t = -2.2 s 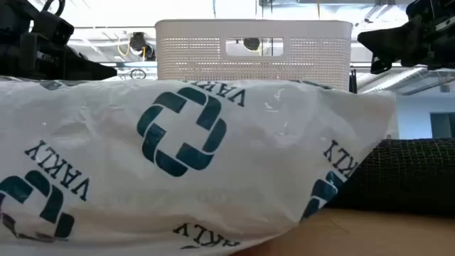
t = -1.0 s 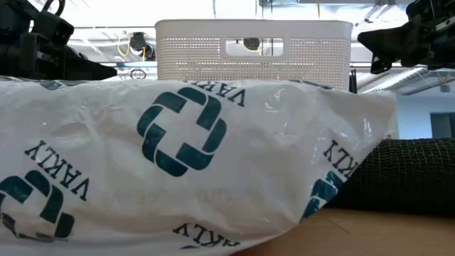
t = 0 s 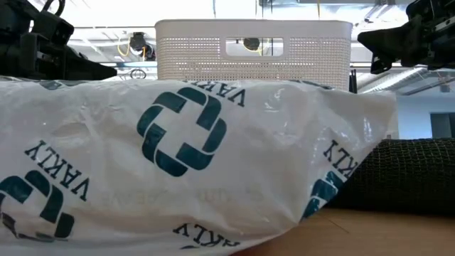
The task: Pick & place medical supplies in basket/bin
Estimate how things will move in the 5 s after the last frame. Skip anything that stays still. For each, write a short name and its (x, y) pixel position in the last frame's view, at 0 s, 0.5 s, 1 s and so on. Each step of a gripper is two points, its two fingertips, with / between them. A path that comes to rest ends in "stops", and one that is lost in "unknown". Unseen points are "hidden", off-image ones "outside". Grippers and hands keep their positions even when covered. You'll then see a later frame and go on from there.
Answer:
robot's left gripper: (116, 74)/(115, 73) (116, 74)/(115, 73) (116, 74)/(115, 73) (118, 58)/(116, 55) (112, 19)/(109, 16) (134, 1)/outside outside outside outside outside outside

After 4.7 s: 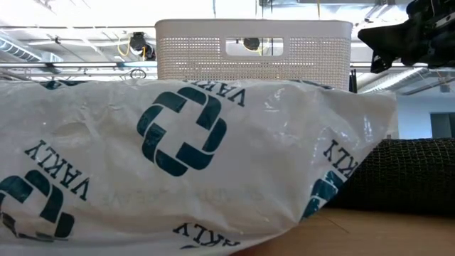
white VAKLY plastic package: (174, 164) (174, 164) (164, 162) (145, 152) (145, 130) (174, 60) hidden (161, 1) (165, 5) (219, 15) hidden
black bandage roll: (380, 176) (380, 176) (380, 176) (378, 177) (379, 174) (386, 163) (381, 174) stops
robot's left gripper: outside outside (54, 113)/outside (35, 156)/outside outside outside outside outside outside outside (240, 49)/(240, 49)
robot's right gripper: (360, 36)/(360, 36) (360, 37)/(360, 37) (359, 39)/(359, 39) (359, 39)/(359, 39) (359, 39)/(359, 39) (359, 39)/(359, 39) (359, 39)/(359, 39) (359, 38)/(359, 38) (359, 39)/(359, 39) (359, 42)/(359, 42) (358, 47)/(358, 47)

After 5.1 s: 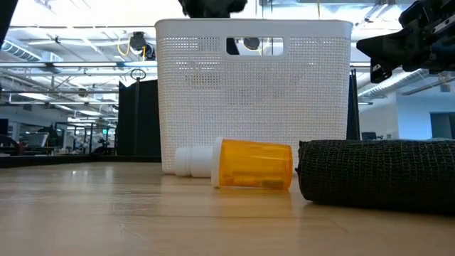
robot's left gripper: (239, 67)/(239, 67) (238, 111)/(238, 111) (238, 111)/(239, 110) (208, 25)/(209, 18) (148, 1)/(148, 0) outside outside (127, 48)/(127, 48) (121, 31)/(121, 31) (106, 69)/(106, 69) (114, 79)/(113, 79)

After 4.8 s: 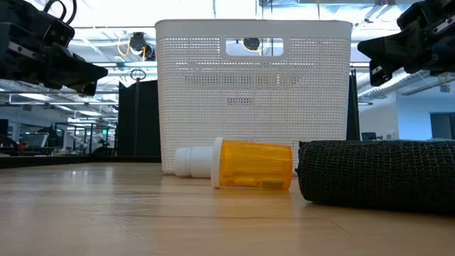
green bandage roll: hidden hidden hidden hidden hidden hidden hidden (365, 141) hidden hidden (395, 2)
robot's left gripper: (106, 73)/(106, 73) (118, 77)/(117, 76) (119, 55)/(119, 54) (119, 57)/(118, 55) (119, 57)/(118, 55) (119, 58)/(118, 57) (119, 61)/(118, 60) (119, 64)/(118, 63) stops
robot's right gripper: (360, 48)/(360, 48) (366, 4)/(366, 4) outside outside (374, 22)/(358, 58) (363, 78)/(357, 109) (372, 170)/(369, 177) (351, 119)/(344, 124) outside outside outside

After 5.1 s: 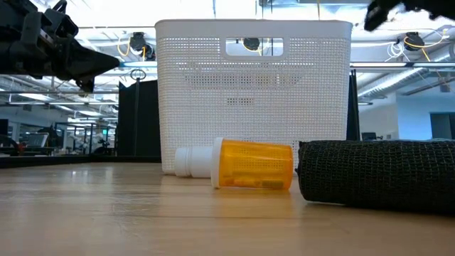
robot's left gripper: (119, 63)/(118, 62) (119, 63)/(118, 62) (121, 65)/(120, 64) (121, 65)/(120, 64) (121, 65)/(120, 64) (121, 65)/(120, 64) (121, 66)/(120, 65) (120, 70)/(120, 69) (118, 75)/(117, 74) (122, 84)/(122, 83) (127, 2)/outside
robot's right gripper: outside outside (247, 52)/(248, 53) (236, 107)/(236, 107) (242, 124)/(243, 124) (244, 123)/(247, 122) (248, 55)/(251, 59) outside outside (385, 16)/(385, 16) (382, 9)/(381, 9)

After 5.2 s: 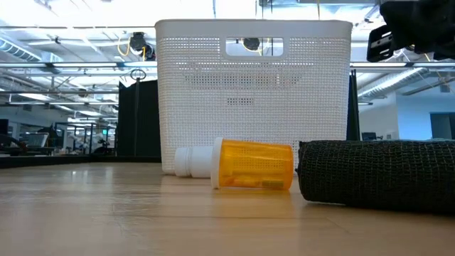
orange pill bottle with white cap: (252, 164) (252, 164) (252, 164) (252, 164) (250, 165) (246, 165) hidden hidden hidden (128, 8) (128, 36)
robot's left gripper: outside outside outside (274, 61)/(284, 33) (257, 118)/(256, 115) (258, 181)/(255, 205) (255, 189)/(251, 198) (215, 56)/(201, 44) outside (144, 8)/outside (147, 26)/(148, 15)
robot's right gripper: (382, 11)/(382, 11) (382, 16)/(382, 16) (382, 14)/(382, 14) (381, 15)/(381, 15) (377, 18)/(377, 18) (376, 21)/(376, 21) (376, 22)/(376, 22) (377, 27)/(377, 27) (377, 25)/(377, 25) (378, 2)/(378, 2) (377, 9)/(377, 9)

